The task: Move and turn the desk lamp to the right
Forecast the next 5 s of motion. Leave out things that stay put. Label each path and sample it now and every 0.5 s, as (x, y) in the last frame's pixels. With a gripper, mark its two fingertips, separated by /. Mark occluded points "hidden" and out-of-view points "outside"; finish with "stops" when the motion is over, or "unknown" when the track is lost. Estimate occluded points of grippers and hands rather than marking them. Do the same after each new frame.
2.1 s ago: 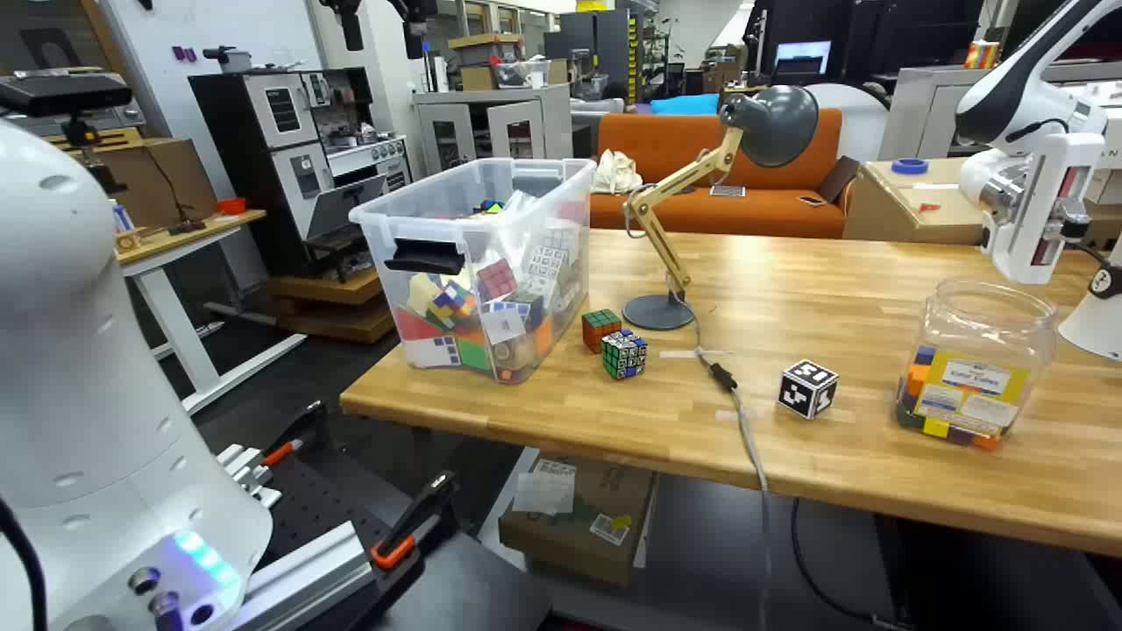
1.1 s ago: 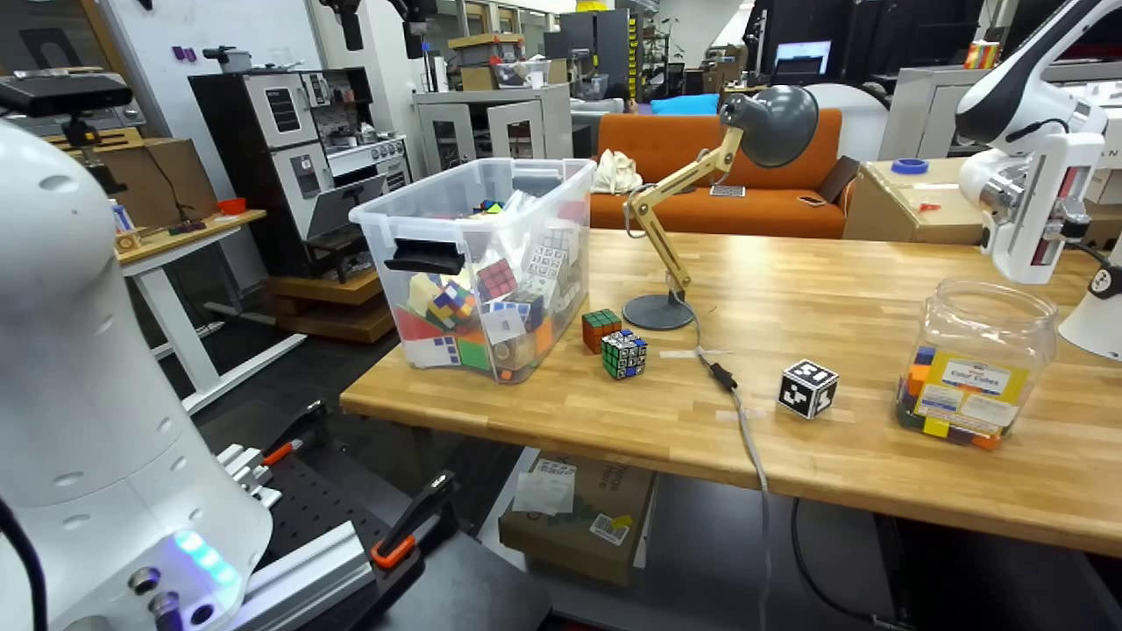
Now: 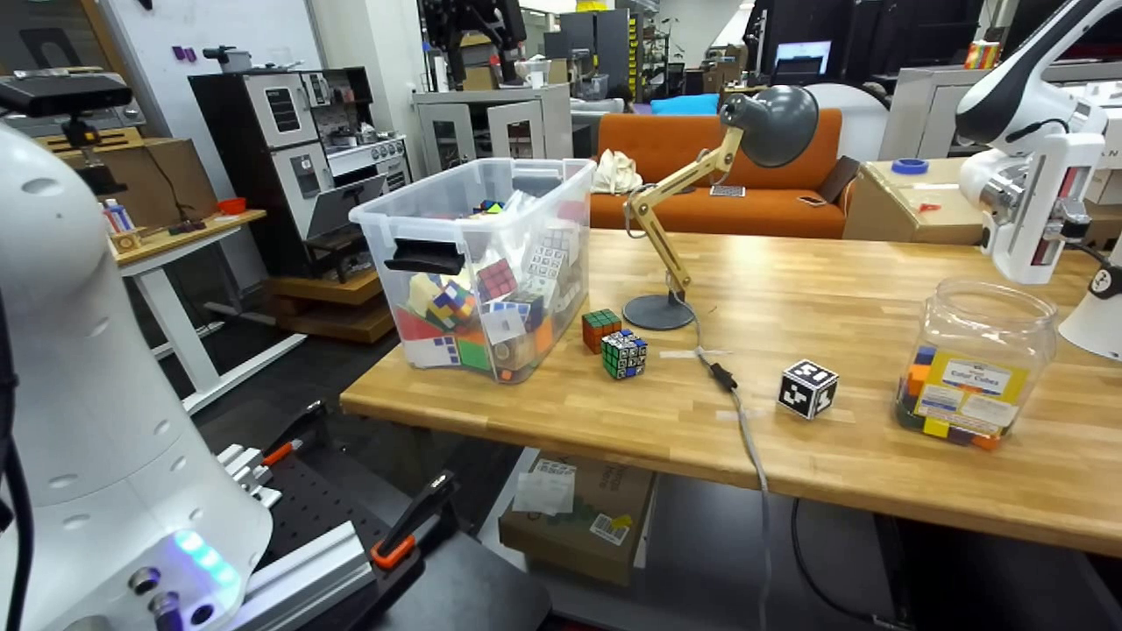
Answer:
gripper: (510, 78)/(463, 79) (533, 81)/(489, 81) (592, 105)/(554, 101) (594, 102)/(556, 98) (619, 107)/(584, 102) (651, 141)/(620, 136) (653, 143)/(622, 138) (658, 158)/(628, 152) (676, 166)/(647, 159) (690, 175)/(662, 168) (700, 180)/(676, 174)

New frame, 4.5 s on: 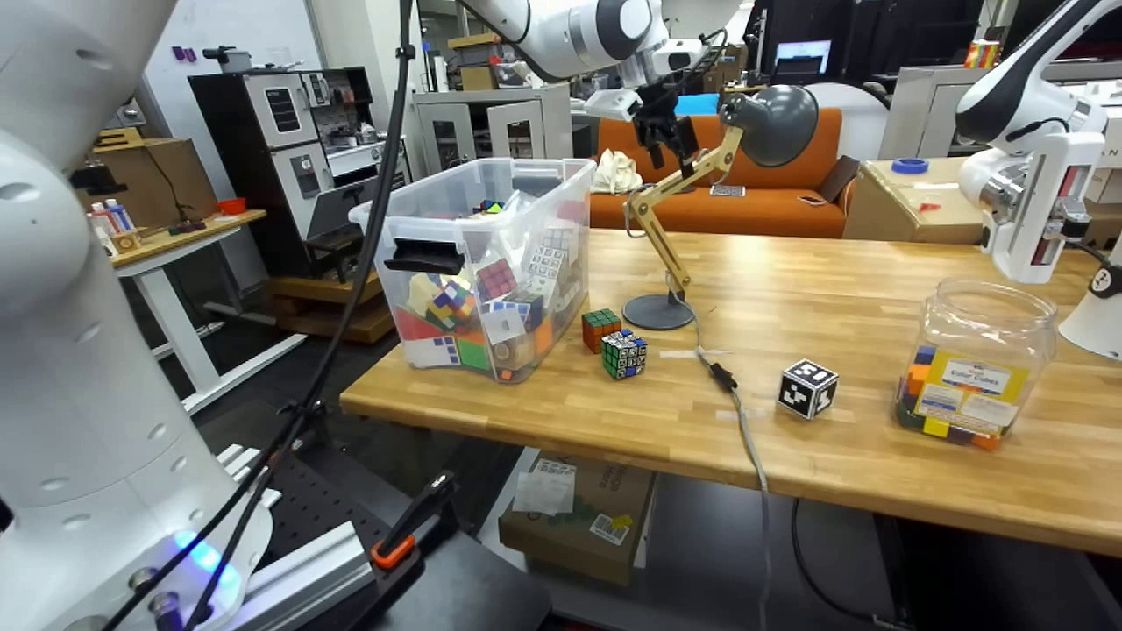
gray desk lamp with wooden arm: (717, 195) (717, 195) (717, 195) (724, 196) (726, 196) (735, 196) (748, 198) (762, 192) (776, 184) (791, 177) (812, 174)
gripper: (689, 175)/(661, 167) (700, 179)/(675, 173) (696, 181)/(686, 178) (697, 181)/(691, 179) (698, 181)/(693, 179) (704, 181)/(699, 180) (716, 183)/(710, 181) (729, 184)/(723, 182) (730, 170)/(725, 168) (747, 164)/(742, 162) (757, 162)/(755, 160)

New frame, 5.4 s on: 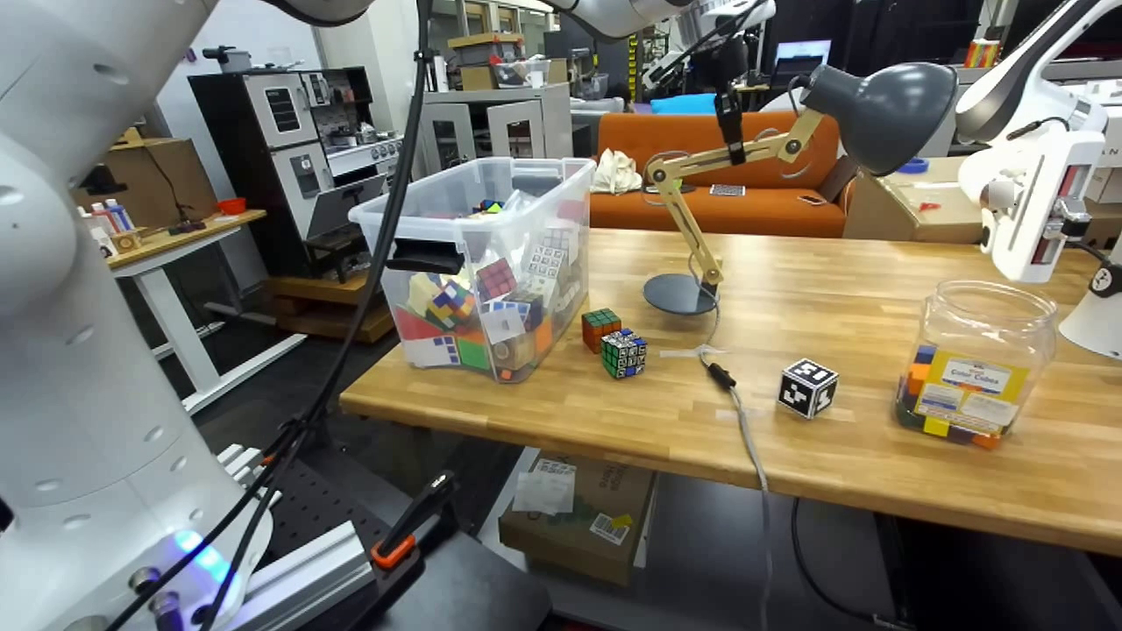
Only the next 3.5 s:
gray desk lamp with wooden arm: (805, 174) (801, 195) (797, 202) (792, 209) (787, 213) (776, 213) (760, 208) (752, 205)
gripper: (741, 162)/(741, 159) (735, 180)/(737, 177) (732, 187)/(735, 184) (726, 190)/(729, 187) (721, 197)/(723, 194) (721, 184)/(728, 177) (716, 177)/(730, 164) (703, 126)/(713, 113)

